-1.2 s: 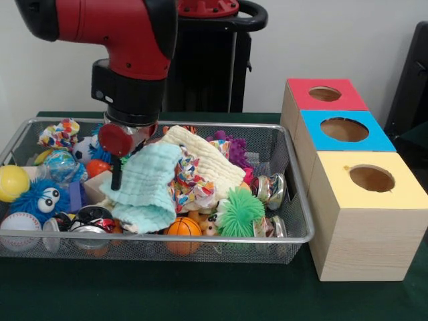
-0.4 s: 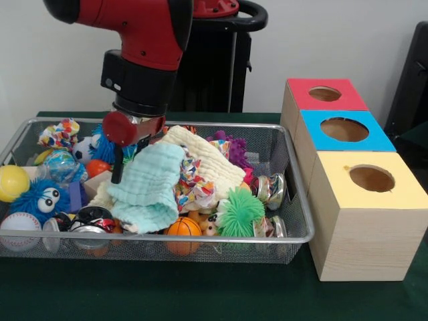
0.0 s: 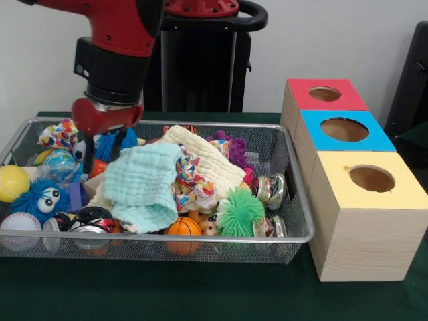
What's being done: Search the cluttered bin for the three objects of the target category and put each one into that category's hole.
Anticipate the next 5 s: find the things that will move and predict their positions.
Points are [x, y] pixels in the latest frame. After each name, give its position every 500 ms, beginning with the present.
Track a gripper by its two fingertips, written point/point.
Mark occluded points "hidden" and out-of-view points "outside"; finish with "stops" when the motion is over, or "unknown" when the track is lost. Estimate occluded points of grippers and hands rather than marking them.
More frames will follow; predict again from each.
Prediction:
gripper: [108, 166]/[90, 172] [68, 153]/[46, 158] [65, 155]/[46, 161] [72, 162]/[55, 169] [50, 166]/[33, 174] [73, 185]/[62, 196] [117, 187]/[111, 198] [76, 140]/[64, 148] [67, 140]/[56, 149] [110, 163]/[105, 172] [109, 178]/[104, 187]

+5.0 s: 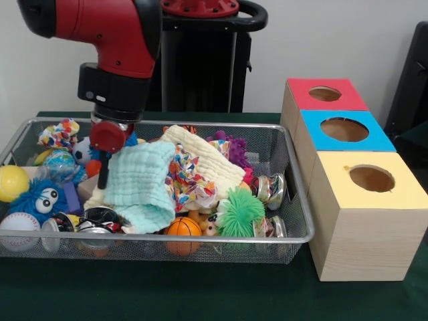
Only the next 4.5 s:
crushed plastic bottle with blue label: [62, 168] [63, 168] [63, 169] [62, 169] [60, 168] [56, 167] [54, 167] [51, 167] [43, 163] [41, 162]
crumpled multicoloured paper: [60, 134] [59, 135] [59, 135] [59, 135] [55, 133] [51, 132] [49, 134] [48, 135] [46, 137] [43, 138]
gripper: [110, 178]/[105, 187] [98, 173]/[92, 182] [71, 164]/[62, 172] [71, 169]/[62, 178] [80, 183]/[73, 192] [75, 186]/[68, 195] [74, 178]/[66, 187] [62, 167]/[52, 175] [54, 171]/[51, 172] [48, 170]/[44, 171]

